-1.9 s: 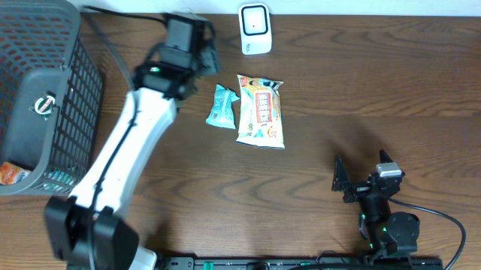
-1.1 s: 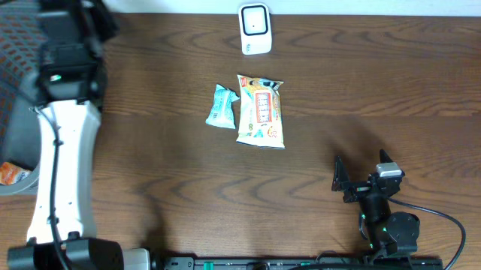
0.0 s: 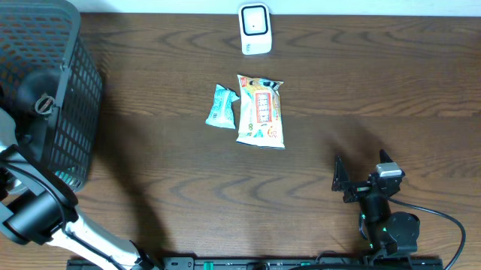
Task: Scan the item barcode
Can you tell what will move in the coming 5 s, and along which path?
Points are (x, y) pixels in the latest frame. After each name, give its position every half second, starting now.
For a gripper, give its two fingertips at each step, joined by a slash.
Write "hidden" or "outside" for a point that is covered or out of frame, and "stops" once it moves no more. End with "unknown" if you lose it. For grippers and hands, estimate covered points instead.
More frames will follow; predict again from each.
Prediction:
small orange tissue pack: hidden (9, 177) (20, 161) hidden (77, 34) (155, 43) (185, 82) (191, 97) (199, 102) stops
left gripper: (23, 146)/(9, 157) (23, 152)/(9, 164) (27, 150)/(14, 158) outside (84, 41)/(69, 32) (161, 49)/(149, 42) (192, 83)/(178, 81) (198, 95)/(184, 95) (206, 97)/(190, 97) (178, 68)/(162, 71) (110, 60)/(96, 66)

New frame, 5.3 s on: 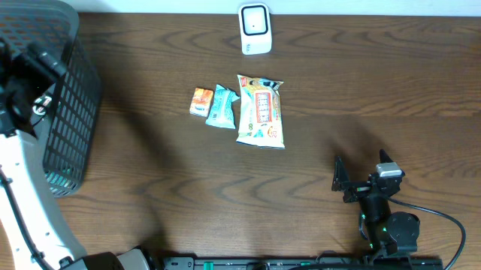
left gripper: (62, 70)/(48, 78) (48, 94)/(37, 107) (47, 105)/(38, 123) (45, 116)/(36, 135) (41, 135)/(32, 149) (42, 150)/(32, 161) (48, 165)/(35, 174) (48, 167)/(35, 175) outside outside outside

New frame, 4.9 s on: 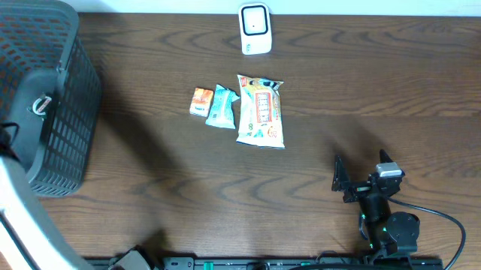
small teal tissue pack: hidden (6, 62) hidden hidden hidden hidden (182, 102) (181, 101) (178, 101) (181, 101) (184, 100)
left gripper: outside (23, 66)/(5, 67) (120, 68)/(104, 69) (198, 72)/(184, 73) (197, 89)/(182, 88) (196, 99)/(180, 98) (197, 101)/(178, 101) (203, 93)/(179, 97) (190, 92)/(172, 96) (190, 92)/(173, 99) (188, 81)/(172, 88)

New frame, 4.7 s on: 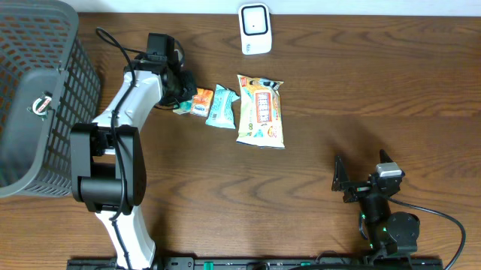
left gripper: (193, 93)/(176, 100) (184, 73)/(169, 80) (171, 55)/(158, 61) (127, 39)/(113, 48) (45, 17)/(31, 27) (44, 37)/(30, 48) (43, 56)/(28, 69) (44, 74)/(29, 87) (53, 84)/(36, 94) (50, 97)/(35, 103) (48, 99)/(35, 103)

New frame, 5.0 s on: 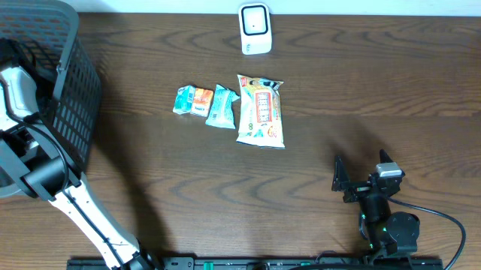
left gripper: (48, 99)/(35, 103) (21, 62)/(10, 69) (13, 32)/(2, 39) (121, 13)/(109, 22) (177, 36)/(165, 36) (197, 55)/(182, 55) (213, 68)/(195, 68) (215, 57)/(194, 57) (174, 49)/(158, 50) (149, 56)/(135, 59) (148, 58)/(134, 60)

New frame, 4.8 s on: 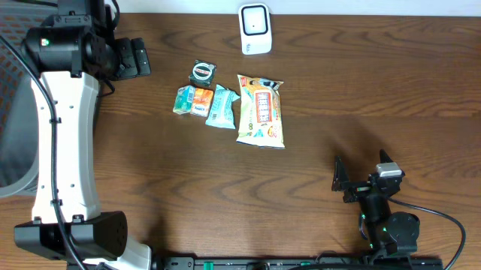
right gripper: (337, 157)/(382, 150) (337, 157)/(382, 150) (337, 156)/(381, 149) (337, 156)/(381, 149) (343, 150)/(389, 140) (348, 151)/(393, 139) (349, 152)/(395, 139) (352, 153)/(400, 139) (357, 157)/(409, 141) (346, 134)/(404, 115) (324, 105)/(374, 84)

